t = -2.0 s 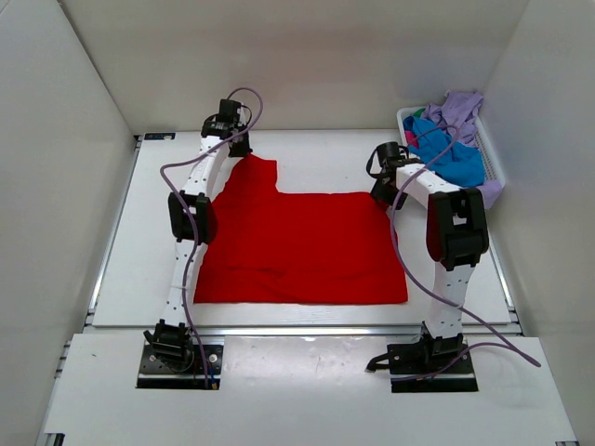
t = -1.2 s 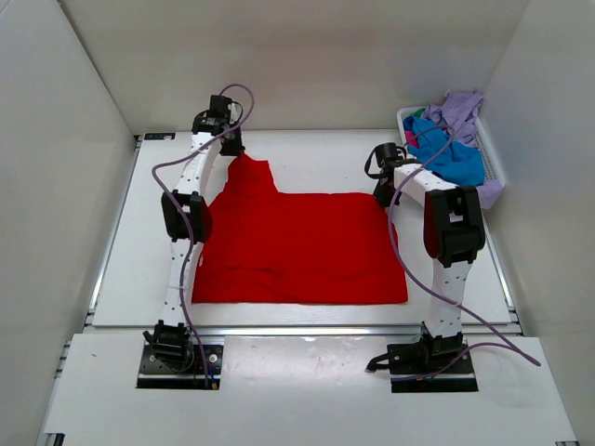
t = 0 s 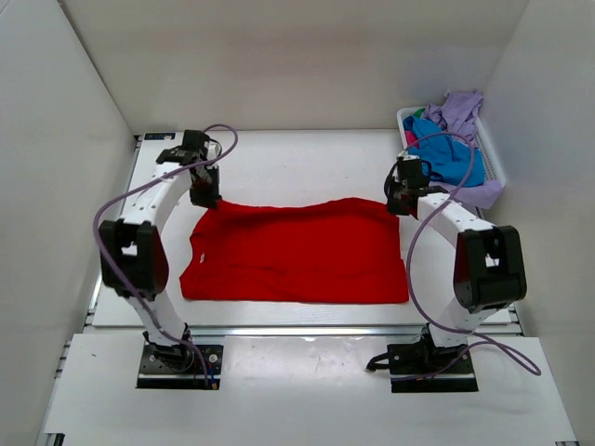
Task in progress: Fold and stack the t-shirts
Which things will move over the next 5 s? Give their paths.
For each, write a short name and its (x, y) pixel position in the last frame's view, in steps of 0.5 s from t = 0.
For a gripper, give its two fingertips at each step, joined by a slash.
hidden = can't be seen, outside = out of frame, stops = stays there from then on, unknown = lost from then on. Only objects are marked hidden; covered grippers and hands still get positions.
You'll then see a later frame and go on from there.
red t-shirt: (297, 253) (296, 260) (295, 262) (295, 263) (294, 265) (294, 266) (293, 266) (292, 266) (293, 265) (298, 261) (303, 255)
robot's left gripper: (217, 208)/(217, 208) (210, 230)/(210, 230) (208, 245)/(208, 245) (210, 255)/(210, 255) (210, 265)/(210, 265) (215, 281)/(215, 281) (207, 270)/(208, 270) (202, 268)/(215, 263) (219, 279)/(230, 274) (217, 283)/(226, 280) (224, 267)/(227, 266)
robot's right gripper: (392, 208)/(394, 209) (392, 218)/(395, 218) (392, 230)/(395, 230) (391, 241)/(393, 241) (391, 242)/(393, 243) (392, 252)/(396, 253) (400, 248)/(415, 251) (386, 239)/(392, 240) (383, 245)/(386, 245) (391, 230)/(397, 230) (385, 245)/(391, 246)

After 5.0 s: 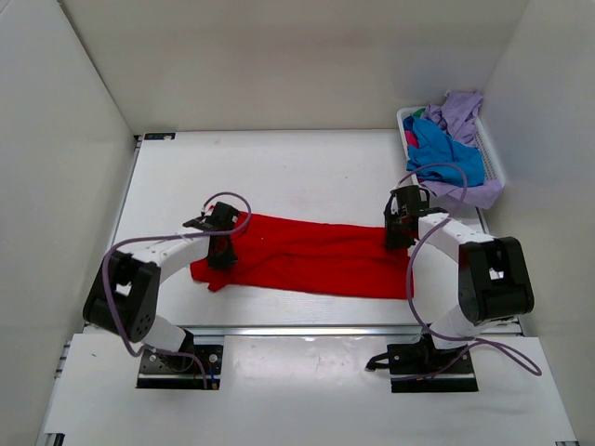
red t-shirt: (303, 256) (305, 241) (304, 237) (290, 240) (290, 242) (290, 242) (290, 242) (290, 242) (292, 242) (292, 244) (288, 236)
robot's left gripper: (224, 267)/(227, 266) (237, 217)/(240, 216) (261, 173)/(263, 172) (262, 171)/(265, 171) (227, 124)/(231, 122) (237, 176)/(243, 175) (231, 290)/(245, 288) (254, 314)/(265, 314) (276, 318)/(287, 318) (270, 324)/(270, 324) (262, 298)/(262, 298)
robot's right gripper: (385, 245)/(391, 246) (368, 272)/(374, 273) (343, 291)/(348, 292) (303, 297)/(307, 298) (315, 273)/(330, 272) (360, 263)/(379, 262) (351, 290)/(371, 288) (339, 304)/(355, 302) (333, 304)/(348, 302) (339, 313)/(341, 312) (328, 286)/(330, 286)

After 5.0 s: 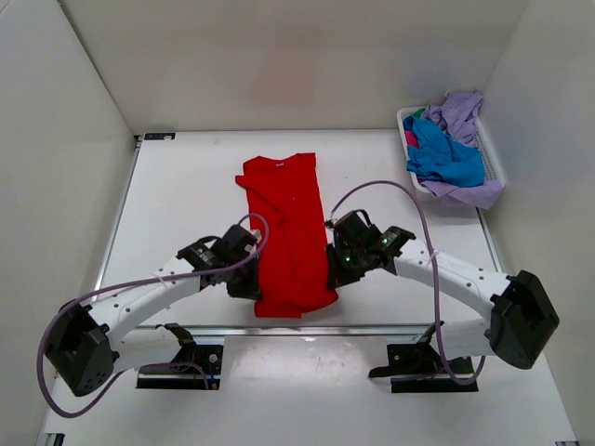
red t-shirt: (288, 236) (287, 218) (287, 216) (287, 214) (287, 214) (287, 214) (287, 214) (287, 214) (285, 213) stops
robot's left gripper: (262, 298)/(262, 298) (258, 262)/(258, 262) (257, 247)/(257, 247) (254, 233)/(262, 229) (258, 213)/(260, 212) (254, 247)/(265, 244) (253, 254)/(264, 252) (263, 251)/(263, 251) (260, 219)/(260, 219) (238, 231)/(255, 223) (236, 259)/(254, 255)
robot's right gripper: (328, 286)/(330, 286) (329, 247)/(331, 247) (323, 232)/(326, 231) (321, 213)/(329, 212) (326, 207)/(333, 206) (330, 225)/(337, 224) (330, 225)/(337, 224) (332, 227)/(339, 226) (332, 227)/(339, 226) (329, 241)/(337, 239) (318, 255)/(333, 254)

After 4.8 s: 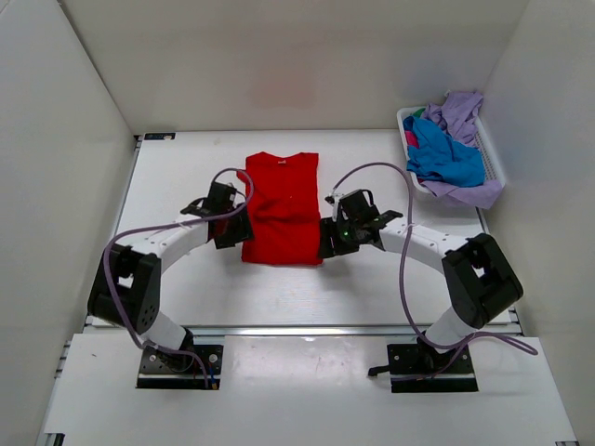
red t-shirt: (282, 210) (282, 210) (281, 210) (279, 213) (275, 239) (272, 240) (270, 231) (269, 227) (268, 222) (266, 216) (266, 216)
robot's left gripper: (235, 244)/(253, 239) (237, 261)/(252, 258) (240, 257)/(253, 253) (247, 255)/(247, 255) (244, 292)/(244, 292) (237, 284)/(237, 284) (230, 238)/(230, 238) (231, 219)/(231, 219) (230, 218)/(230, 218) (216, 206)/(226, 196) (215, 191)/(231, 182)
robot's right gripper: (319, 255)/(332, 253) (314, 260)/(329, 258) (312, 259)/(325, 258) (309, 259)/(311, 258) (320, 286)/(323, 285) (320, 272)/(323, 271) (309, 225)/(311, 223) (306, 202)/(309, 201) (294, 200)/(296, 199) (281, 170)/(291, 166) (301, 169)/(312, 163)

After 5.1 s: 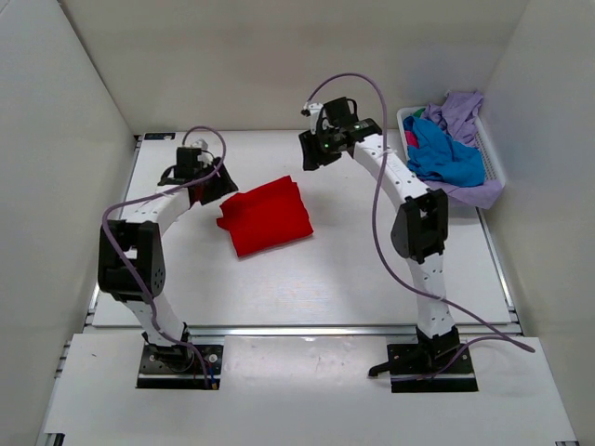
red t-shirt: (266, 216) (266, 216) (264, 206) (264, 206) (262, 210) (262, 208) (261, 208) (262, 208) (268, 206) (274, 204) (237, 197)
robot's left gripper: (219, 196)/(235, 188) (228, 209)/(228, 209) (232, 181)/(234, 180) (225, 180)/(245, 174) (216, 212)/(237, 205) (217, 185)/(233, 178) (233, 199)/(241, 195) (219, 189)/(237, 181) (221, 218)/(241, 213) (250, 213)/(252, 213) (212, 199)/(212, 199)
robot's right gripper: (305, 168)/(317, 163) (326, 187)/(338, 181) (329, 193)/(340, 187) (332, 198)/(344, 193) (332, 199)/(344, 193) (328, 208)/(339, 202) (328, 210)/(339, 205) (329, 212)/(340, 207) (329, 215)/(340, 210) (332, 214)/(343, 210) (334, 215)/(345, 210)

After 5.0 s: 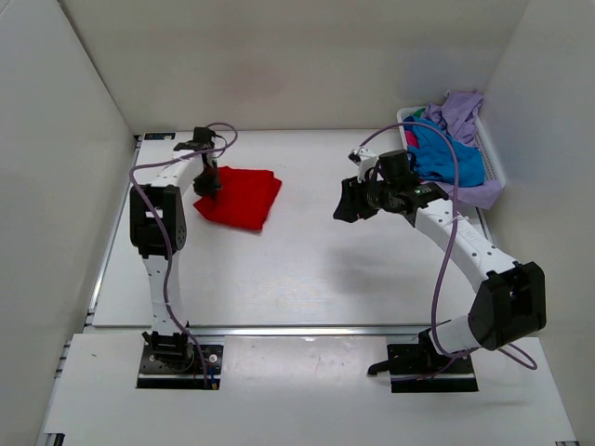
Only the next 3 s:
red t-shirt: (238, 197) (205, 177) (181, 164) (173, 161) stops
robot's left gripper: (212, 199)/(212, 199) (180, 172)/(180, 172) (157, 175)/(157, 175) (136, 173)/(153, 166) (129, 161)/(152, 152) (138, 163)/(168, 153) (161, 216)/(193, 211)
robot's right gripper: (334, 215)/(345, 210) (332, 210)/(343, 206) (326, 208)/(336, 204) (318, 207)/(328, 203) (312, 210)/(338, 201) (351, 199)/(381, 196) (363, 200)/(395, 197)

